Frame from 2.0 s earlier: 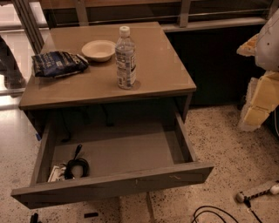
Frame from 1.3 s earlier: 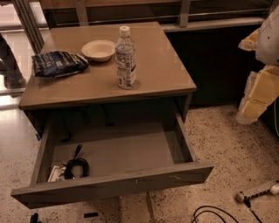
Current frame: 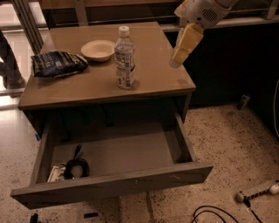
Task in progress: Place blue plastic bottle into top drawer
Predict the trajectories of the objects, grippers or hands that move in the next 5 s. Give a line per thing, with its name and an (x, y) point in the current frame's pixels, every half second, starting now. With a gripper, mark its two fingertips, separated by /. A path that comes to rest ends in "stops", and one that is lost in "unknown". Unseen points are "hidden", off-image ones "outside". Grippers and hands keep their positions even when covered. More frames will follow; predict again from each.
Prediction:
robot gripper: (174, 64)/(176, 12) (168, 64)/(173, 13) (157, 62)/(163, 13) (144, 60)/(150, 12) (134, 62)/(140, 16) (127, 65)/(132, 23) (123, 68)/(128, 27) (120, 63)/(124, 36) (119, 59)/(122, 44) stops

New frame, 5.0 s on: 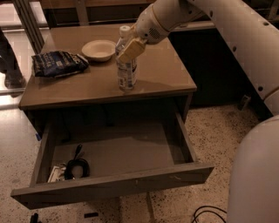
clear plastic bottle with white cap: (126, 59) (128, 66) (129, 74) (131, 86) (134, 110) (135, 122) (135, 123) (134, 125) (134, 128) (133, 131) (133, 133)
robot gripper: (119, 61)/(123, 45) (120, 68)/(123, 52) (121, 76)/(124, 58) (123, 89)/(126, 71) (126, 114)/(129, 95) (128, 126)/(131, 108) (129, 127)/(131, 110) (128, 130)/(131, 113) (128, 133)/(130, 116) (128, 135)/(130, 119) (127, 138)/(129, 122)

